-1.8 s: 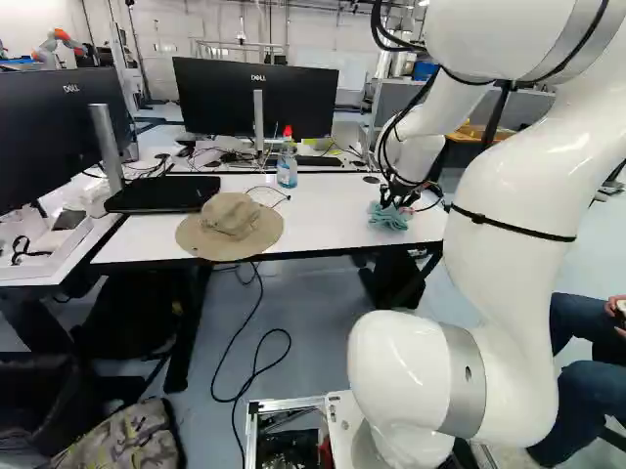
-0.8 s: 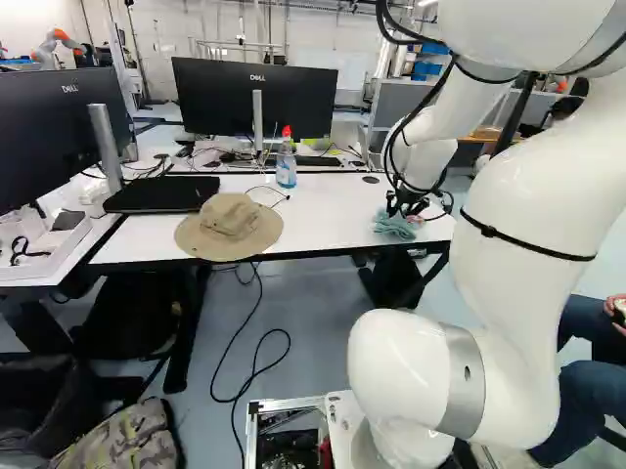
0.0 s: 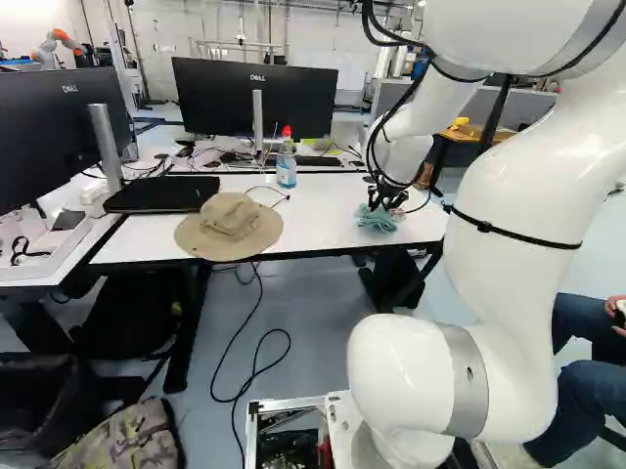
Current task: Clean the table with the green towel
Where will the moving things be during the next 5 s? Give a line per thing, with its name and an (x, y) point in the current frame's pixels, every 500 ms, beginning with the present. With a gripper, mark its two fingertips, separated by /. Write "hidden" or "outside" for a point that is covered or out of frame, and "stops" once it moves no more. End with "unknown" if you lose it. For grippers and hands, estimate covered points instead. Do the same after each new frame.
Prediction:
green towel: (378, 218) (379, 212) (386, 216) (393, 219) (396, 222) (383, 223) (374, 219) (375, 217) (376, 219) (376, 222) (383, 215)
robot's right gripper: (372, 216)/(379, 217) (376, 211)/(383, 212) (389, 211)/(396, 212) (396, 217)/(403, 218) (392, 222)/(399, 223) (378, 222)/(385, 223) (369, 215)/(376, 216) (369, 212)/(377, 213) (369, 220)/(377, 221) (370, 220)/(378, 221) (378, 212)/(386, 213)

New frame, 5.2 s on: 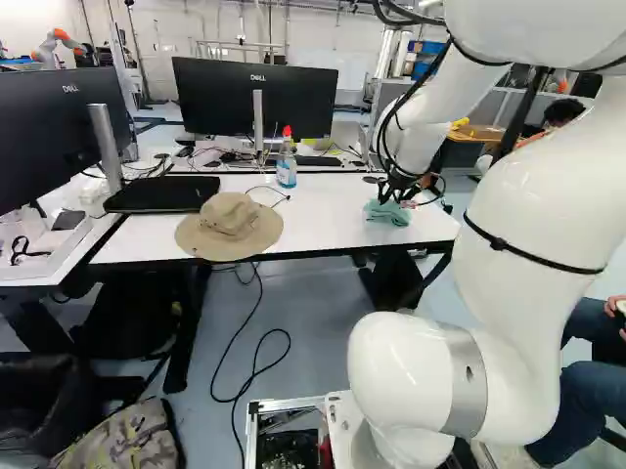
green towel: (387, 212) (385, 209) (385, 211) (389, 215) (392, 217) (393, 218) (394, 218) (397, 216) (404, 220) (400, 222) (398, 219)
robot's right gripper: (382, 209)/(390, 211) (380, 205)/(387, 206) (381, 208)/(388, 210) (384, 211)/(391, 212) (390, 213)/(397, 214) (389, 214)/(397, 216) (389, 216)/(396, 217) (393, 213)/(400, 214) (402, 217)/(410, 219) (394, 220)/(402, 222) (381, 217)/(388, 218)

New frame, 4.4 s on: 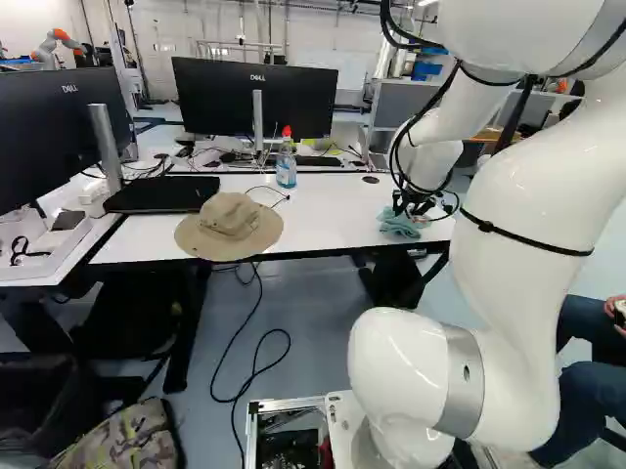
green towel: (400, 223) (398, 219) (396, 216) (397, 213) (397, 217) (397, 222) (393, 220) (392, 217) (387, 214) (387, 211) (392, 207)
robot's right gripper: (397, 220)/(404, 222) (383, 218)/(390, 219) (381, 212)/(388, 213) (393, 211)/(400, 213) (401, 217)/(409, 219) (393, 220)/(400, 221) (388, 217)/(395, 219) (387, 213)/(395, 215) (383, 216)/(391, 217) (378, 208)/(385, 210) (386, 205)/(394, 207)

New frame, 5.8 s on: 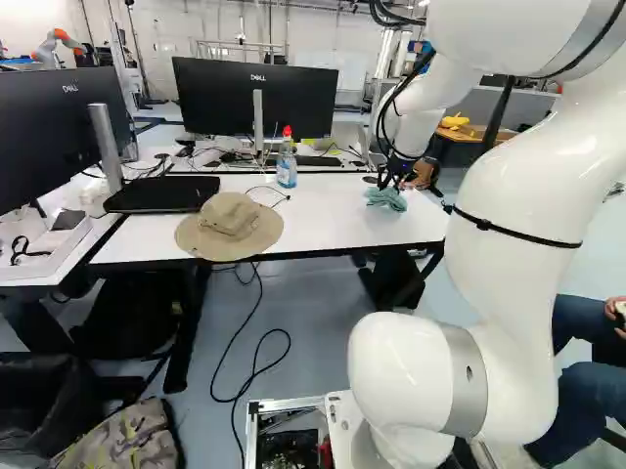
green towel: (385, 198) (371, 194) (357, 193) (343, 192) (329, 191) (316, 192) (309, 201) (307, 208) stops
robot's right gripper: (381, 197)/(388, 198) (366, 194)/(374, 195) (352, 191)/(359, 192) (338, 191)/(345, 191) (325, 191)/(332, 191) (311, 191)/(318, 191) (304, 191)/(311, 191) (293, 188)/(324, 188) (291, 188)/(327, 187) (294, 189)/(329, 189) (298, 192)/(334, 191)

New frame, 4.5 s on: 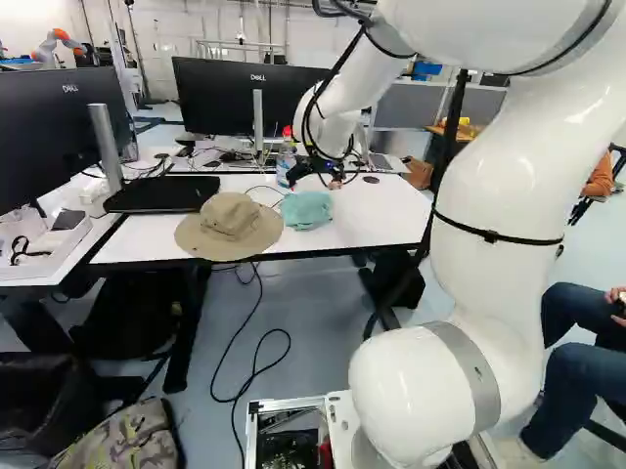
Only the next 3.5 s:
robot's right gripper: (294, 189)/(329, 189) (298, 192)/(334, 191) (303, 196)/(340, 195) (310, 202)/(349, 201) (316, 208)/(356, 207) (319, 212)/(361, 211) stops

